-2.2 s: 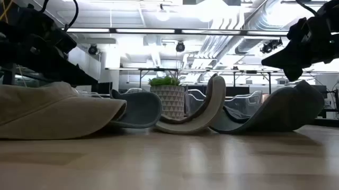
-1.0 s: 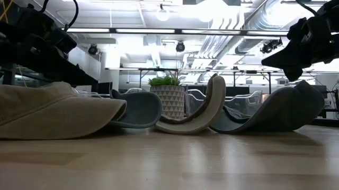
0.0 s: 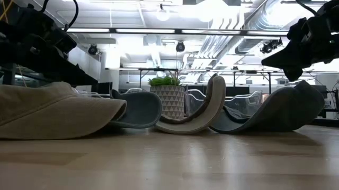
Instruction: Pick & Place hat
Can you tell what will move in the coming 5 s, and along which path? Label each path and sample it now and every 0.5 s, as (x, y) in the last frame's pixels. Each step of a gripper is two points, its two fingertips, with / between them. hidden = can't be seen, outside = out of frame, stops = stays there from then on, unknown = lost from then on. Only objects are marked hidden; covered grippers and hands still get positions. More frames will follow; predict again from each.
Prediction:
robot's left gripper: (93, 83)/(83, 76) (93, 83)/(83, 76) (95, 81)/(86, 76) (97, 84)/(92, 78) (92, 87)/(91, 70) (91, 88)/(94, 69) (95, 62)/(95, 41) (85, 35)/(86, 14) (79, 27)/(78, 2) (63, 52)/(59, 34) (66, 82)/(58, 76)

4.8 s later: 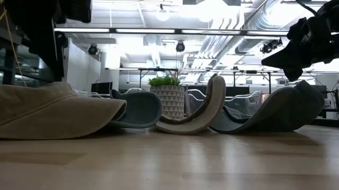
beige cap: (50, 111) (50, 111) (52, 113) (55, 104) (57, 77) (59, 43) (67, 24) (87, 29) (105, 50) (110, 57) (111, 54)
robot's left gripper: (61, 73)/(55, 62) (63, 91)/(52, 88) (60, 100)/(44, 99) (59, 98)/(59, 98) (69, 72)/(69, 72) (72, 36)/(72, 36) (81, 15)/(81, 15) (99, 26)/(99, 26) (108, 45)/(108, 45) (112, 53)/(112, 53) (113, 49)/(113, 49)

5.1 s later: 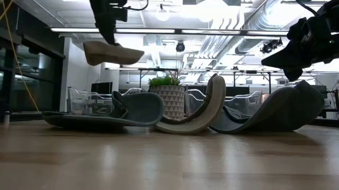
beige cap: (111, 53) (111, 55) (111, 72) (110, 89) (106, 100) (103, 102) stops
robot's left gripper: (113, 48)/(113, 48) (114, 49)/(114, 49) (114, 67)/(114, 67) (112, 80)/(112, 80) (113, 87)/(113, 87) (112, 91)/(112, 91) (113, 95)/(113, 95) (113, 94)/(113, 95) (114, 80)/(114, 80) (125, 60)/(129, 57) (132, 42)/(133, 41)

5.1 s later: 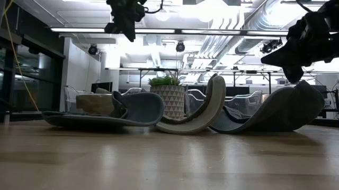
robot's left gripper: (132, 39)/(132, 39) (130, 19)/(130, 19) (120, 31)/(120, 31) (98, 21)/(98, 21) (94, 20)/(94, 20) (94, 20)/(94, 20) (98, 23)/(98, 23) (90, 30)/(90, 30) stops
robot's right gripper: (262, 60)/(262, 60) (263, 61)/(263, 64) (254, 40)/(255, 53) (248, 49)/(256, 56) (220, 63)/(235, 73) (206, 64)/(226, 78) (205, 67)/(226, 81) (202, 71)/(225, 85) (201, 81)/(223, 94) (197, 92)/(218, 104) (209, 98)/(211, 99)

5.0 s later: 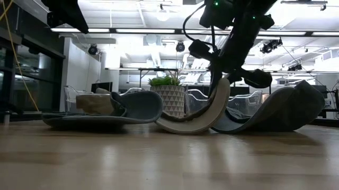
beige cap with dark inner band: (199, 110) (207, 105) (220, 84) (214, 65) (206, 48) (197, 30) (191, 24) (188, 22) stops
grey cap: (273, 111) (279, 114) stops
robot's left gripper: (88, 31)/(88, 31) (88, 30)/(88, 30) (86, 29)/(86, 29) (98, 17)/(98, 17) (121, 2)/outside (140, 12)/outside (154, 14)/(156, 1) (167, 17)/(168, 6) (174, 21)/(172, 11) (173, 17)/(172, 16) (173, 16)/(173, 16)
robot's right gripper: (209, 99)/(210, 99) (209, 91)/(209, 91) (217, 62)/(217, 63) (208, 33)/(208, 33) (201, 16)/(201, 16) (196, 9)/(196, 9) (189, 2)/(189, 2) outside stops

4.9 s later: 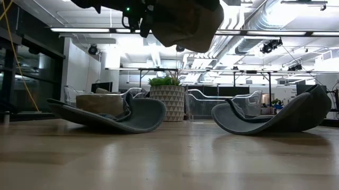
beige cap with dark inner band: (187, 21) (187, 23) (185, 27) (162, 24) (140, 25) (121, 34) (112, 49) (110, 64) (112, 75) (112, 80) (113, 84)
robot's left gripper: (173, 16)/(173, 16) (173, 16)/(173, 16) (171, 18)/(171, 18) (164, 7)/(164, 7) (145, 3)/(145, 3) (126, 14)/(126, 14) (121, 28)/(121, 28) (120, 45)/(120, 45) (123, 58)/(123, 58) (124, 63)/(124, 63) (123, 74)/(123, 74)
robot's right gripper: outside outside outside outside outside (194, 4)/(204, 9) (198, 14)/(209, 19) (201, 33)/(211, 35) stops

